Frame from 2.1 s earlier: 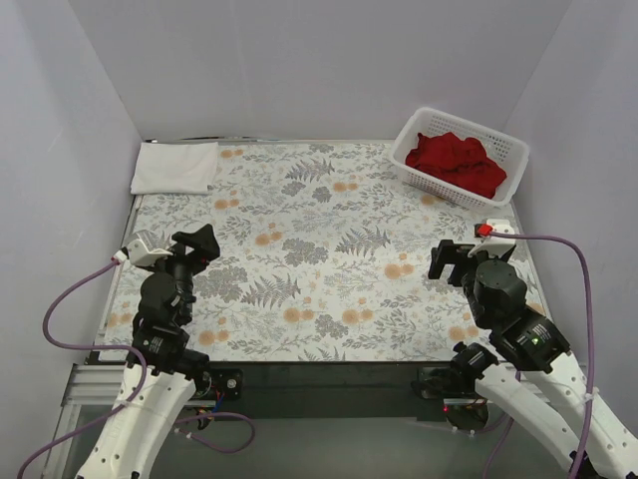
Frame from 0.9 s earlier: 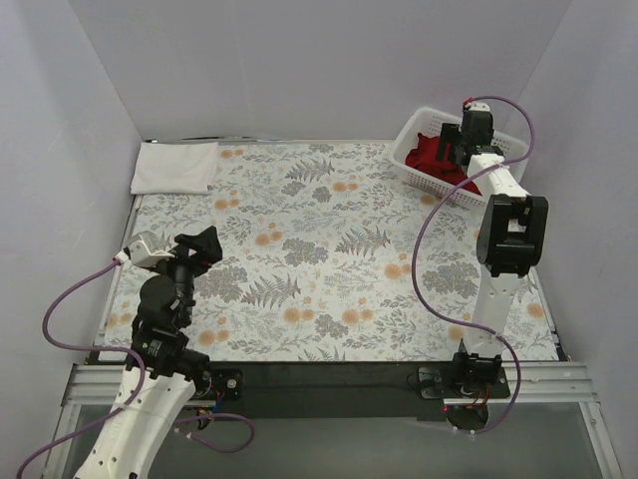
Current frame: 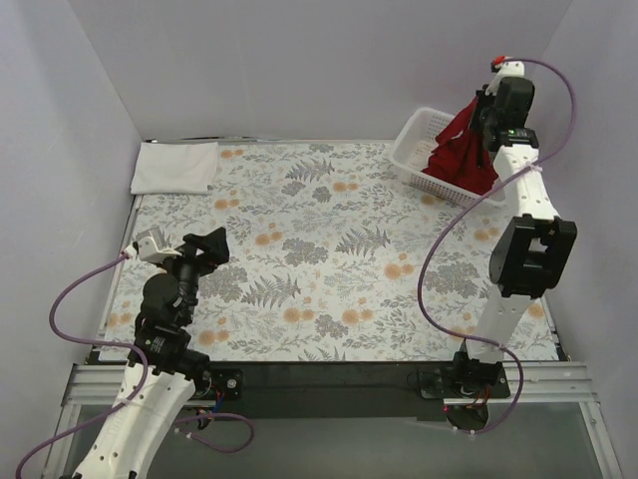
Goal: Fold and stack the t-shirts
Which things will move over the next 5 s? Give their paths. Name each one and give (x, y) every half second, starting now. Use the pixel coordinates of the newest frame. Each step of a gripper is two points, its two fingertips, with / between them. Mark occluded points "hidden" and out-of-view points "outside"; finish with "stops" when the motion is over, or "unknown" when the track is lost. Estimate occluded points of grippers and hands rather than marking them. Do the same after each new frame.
red t-shirt: (465, 154) (426, 192) (379, 245) (333, 283) (318, 288) stops
robot's left gripper: (197, 238)/(223, 227) (195, 237)/(221, 227) (195, 238)/(221, 228) (200, 242)/(227, 232) (212, 250)/(240, 240) (218, 255)/(246, 246) (239, 248)/(266, 239) (320, 239)/(347, 244) (362, 263)/(374, 271) (366, 266)/(376, 273) (366, 266)/(379, 275)
robot's right gripper: (476, 114)/(476, 114) (498, 63)/(498, 63) (468, 103)/(468, 103) (290, 220)/(299, 209) (334, 265)/(351, 252) (349, 310)/(365, 296) (357, 302)/(375, 289) (397, 283)/(427, 279) (411, 284)/(442, 288) stops

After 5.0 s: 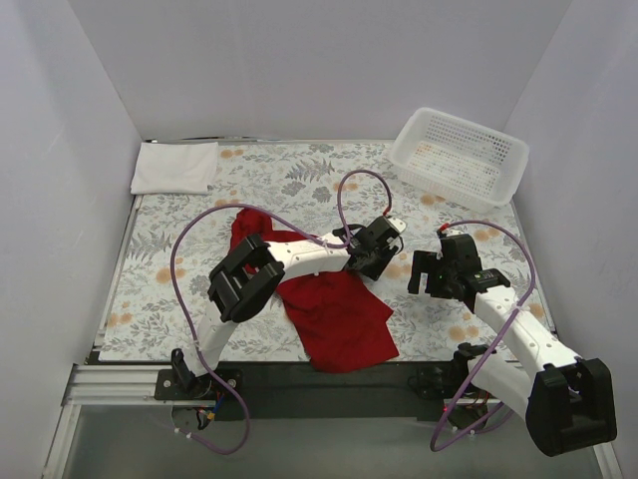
red t-shirt: (315, 289) (314, 287) (310, 279) (310, 286) (309, 262) (299, 172) (302, 206) (303, 212) (305, 212) (307, 213) (313, 216)
robot's left gripper: (367, 267)/(377, 274) (357, 258)/(359, 259) (270, 180)/(272, 180) (250, 194)/(253, 194) (230, 155)/(233, 155) (176, 74)/(179, 73) (198, 236)/(207, 229) (198, 255)/(215, 242) (219, 250)/(239, 242) stops
robot's right gripper: (410, 286)/(441, 290) (399, 292)/(426, 294) (379, 315)/(393, 312) (369, 326)/(381, 323) (381, 275)/(381, 275) (429, 139)/(429, 139) (406, 272)/(420, 271) (390, 265)/(403, 265) (401, 242)/(401, 242) (416, 216)/(417, 217) (357, 245)/(364, 245)

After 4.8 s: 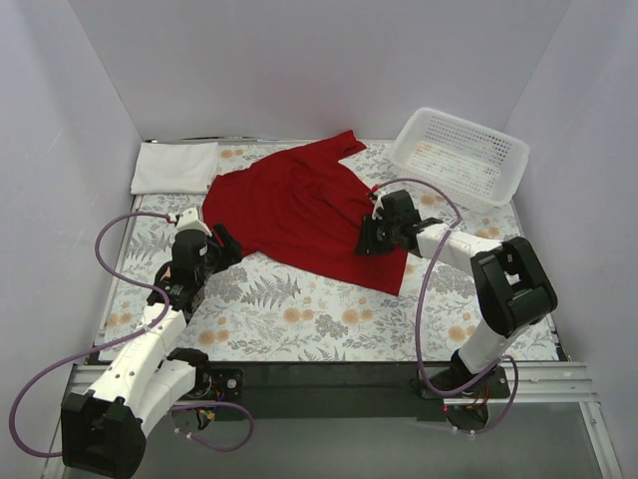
red t-shirt: (307, 213) (322, 222) (328, 226) stops
robot's left gripper: (219, 251)/(239, 244) (218, 251)/(238, 243) (246, 263)/(266, 258) (264, 262)/(284, 259) (274, 271)/(293, 269) (301, 307)/(315, 308) (267, 294)/(285, 288) (229, 305)/(246, 296) (226, 309)/(241, 302) (231, 307)/(241, 302) (232, 305)/(234, 304)
robot's right gripper: (356, 251)/(363, 250) (394, 262)/(401, 263) (392, 269)/(406, 270) (388, 275)/(404, 273) (388, 279)/(405, 276) (388, 279)/(404, 277) (385, 282)/(400, 280) (384, 282)/(398, 279) (383, 282)/(398, 279) (384, 282)/(398, 279) (391, 282)/(407, 280)

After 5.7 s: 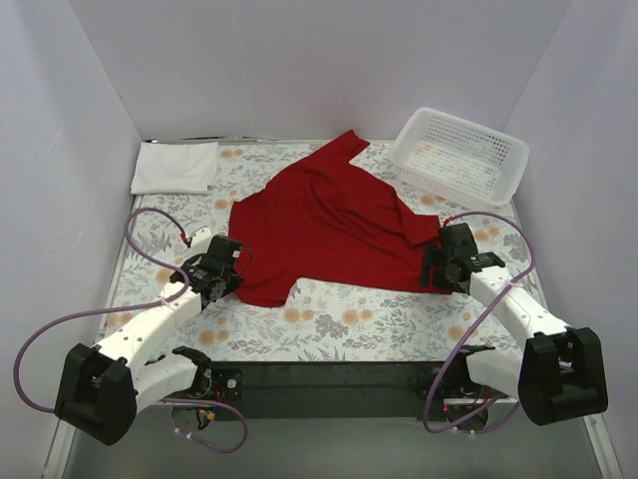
red t-shirt: (329, 228) (329, 228) (329, 228) (329, 228) (329, 228) (327, 220) (316, 200) (271, 158) (284, 228) (308, 264) (321, 254)
robot's left gripper: (229, 282)/(231, 281) (232, 275)/(234, 274) (232, 274)/(234, 273) (232, 274)/(234, 273) (232, 274)/(234, 273) (231, 273)/(233, 272) (192, 179)/(194, 177) (60, 118)/(62, 115) outside (185, 166)/(188, 165) (208, 179)/(210, 178)
robot's right gripper: (426, 283)/(453, 287) (437, 284)/(455, 289) (445, 288)/(458, 292) (444, 288)/(453, 291) (444, 287)/(450, 289) (442, 285)/(442, 285) (429, 182)/(429, 182) (472, 136)/(472, 136) (502, 154)/(502, 154) (440, 189)/(440, 189) (426, 195)/(426, 195)

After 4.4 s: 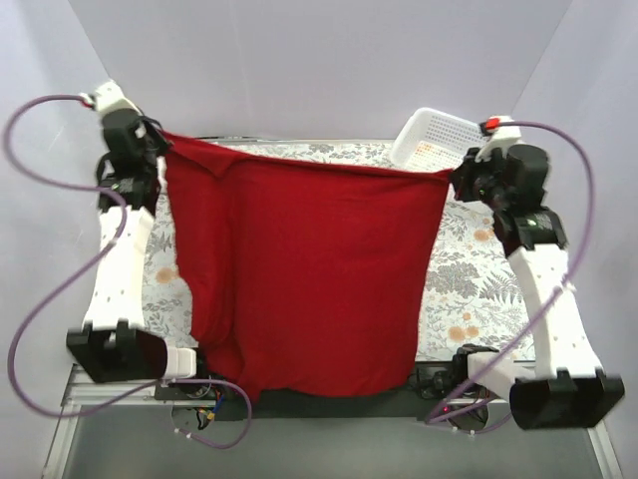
red t-shirt: (302, 267) (321, 255) (322, 254) (322, 256) (322, 257) stops
robot's left gripper: (151, 131)/(153, 130) (204, 174)/(206, 173) (211, 183)/(212, 182) (210, 199)/(211, 198) (210, 212)/(212, 211) (210, 214)/(212, 212) (228, 254)/(229, 253) (231, 248)/(233, 247) (236, 244)/(237, 243) (243, 263)/(245, 261) (247, 263)/(248, 261)
robot's right gripper: (451, 173)/(451, 173) (429, 191)/(429, 191) (427, 193)/(427, 193) (429, 194)/(429, 194) (430, 200)/(430, 200) (433, 199)/(433, 199) (433, 205)/(433, 205) (426, 212)/(440, 212) (420, 198)/(438, 199) (370, 214)/(385, 211) (332, 241)/(343, 234)

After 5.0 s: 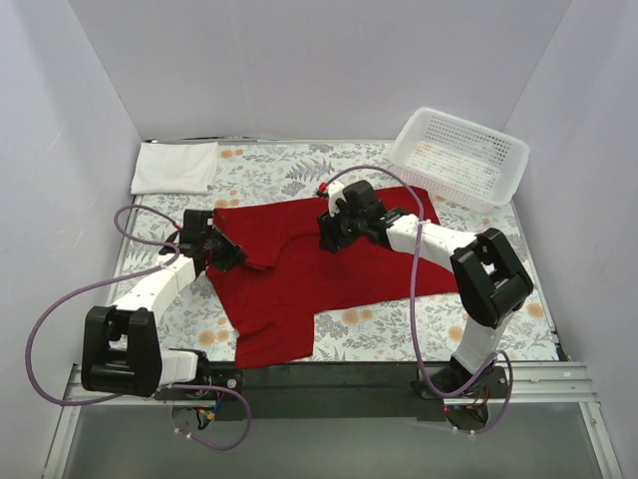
robot's left gripper: (246, 256)/(247, 255) (241, 222)/(242, 220) (240, 217)/(241, 215) stops
robot's right gripper: (320, 245)/(330, 238) (281, 261)/(288, 252) (263, 247)/(270, 238) (269, 239)/(277, 231) (262, 240)/(264, 238) (262, 249)/(266, 244) (264, 242)/(268, 237) stops

